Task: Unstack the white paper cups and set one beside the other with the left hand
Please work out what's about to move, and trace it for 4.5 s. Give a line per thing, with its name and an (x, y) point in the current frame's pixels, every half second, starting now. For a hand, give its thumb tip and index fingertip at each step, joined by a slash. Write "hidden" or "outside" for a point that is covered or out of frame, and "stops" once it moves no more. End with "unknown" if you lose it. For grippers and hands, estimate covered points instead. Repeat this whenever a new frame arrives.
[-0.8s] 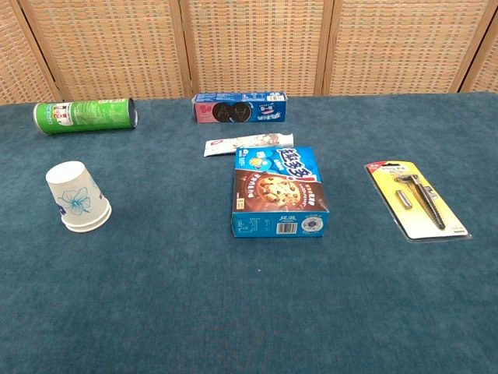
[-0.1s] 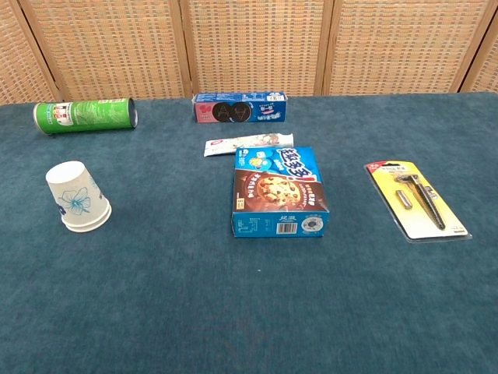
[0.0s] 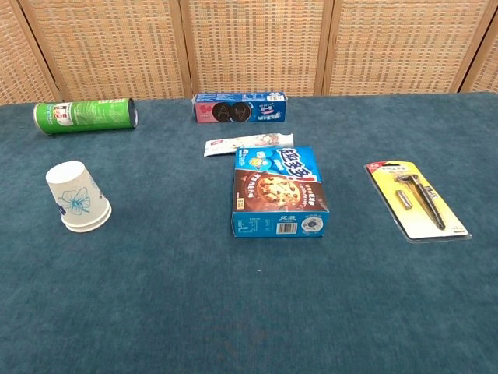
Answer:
white paper cup with blue flower: (78, 195) (78, 195) (78, 195) (78, 195) (78, 194) (73, 181) (60, 135) (88, 137) (115, 175) (118, 199)
left robot hand: outside (19, 181)/(51, 132) (39, 183)/(65, 143) (50, 186)/(72, 151) (57, 186)/(75, 158) (53, 172)/(69, 147) (34, 123)/(54, 97) (63, 124)/(82, 99) (94, 163)/(110, 139) (90, 166)/(103, 126)

